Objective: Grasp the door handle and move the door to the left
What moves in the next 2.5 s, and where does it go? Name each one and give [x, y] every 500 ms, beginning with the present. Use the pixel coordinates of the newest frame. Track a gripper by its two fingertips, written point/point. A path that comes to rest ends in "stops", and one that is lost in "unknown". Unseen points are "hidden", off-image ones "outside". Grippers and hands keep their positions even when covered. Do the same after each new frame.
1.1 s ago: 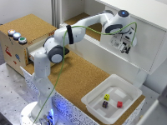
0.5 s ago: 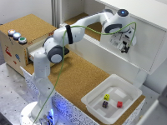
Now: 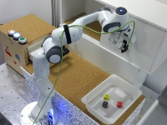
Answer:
white sliding cabinet door: [130, 38] [130, 38] [125, 36] [121, 33] [115, 31] [105, 26]
gripper: [128, 42]/[119, 37] [127, 41]/[122, 38] [126, 41]/[124, 39] [121, 38]/[119, 37] [111, 33]/[108, 32] [101, 29]/[99, 28]

